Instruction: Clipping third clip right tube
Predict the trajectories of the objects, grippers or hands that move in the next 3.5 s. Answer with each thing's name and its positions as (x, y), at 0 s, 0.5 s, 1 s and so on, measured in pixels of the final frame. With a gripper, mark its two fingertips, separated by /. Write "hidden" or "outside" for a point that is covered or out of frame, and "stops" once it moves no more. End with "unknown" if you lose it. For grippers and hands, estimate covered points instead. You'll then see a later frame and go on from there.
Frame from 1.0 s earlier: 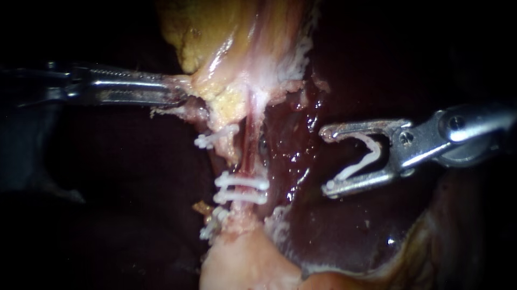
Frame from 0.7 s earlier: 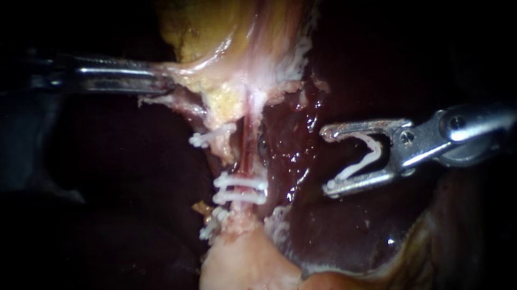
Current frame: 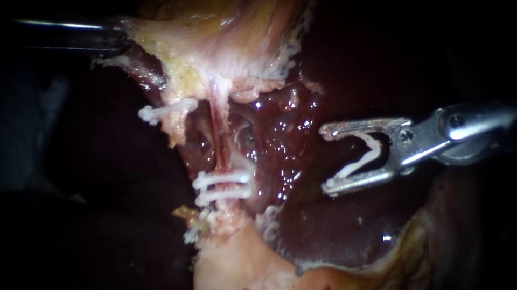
white surgical clip: (355, 155) (295, 144) (246, 140) (236, 135) (225, 129) (217, 125) (215, 116) (220, 112)
yellowish gallbladder tissue: (213, 39) (213, 39) (217, 39) (218, 40) (220, 41) (221, 42) stops
right gripper (clip applier): (321, 130)/(323, 189) (267, 122)/(261, 172) (226, 122)/(213, 167) (210, 117)/(200, 160) (193, 113)/(187, 154) (183, 112)/(178, 146) (181, 114)/(178, 122) (184, 109)/(183, 115)

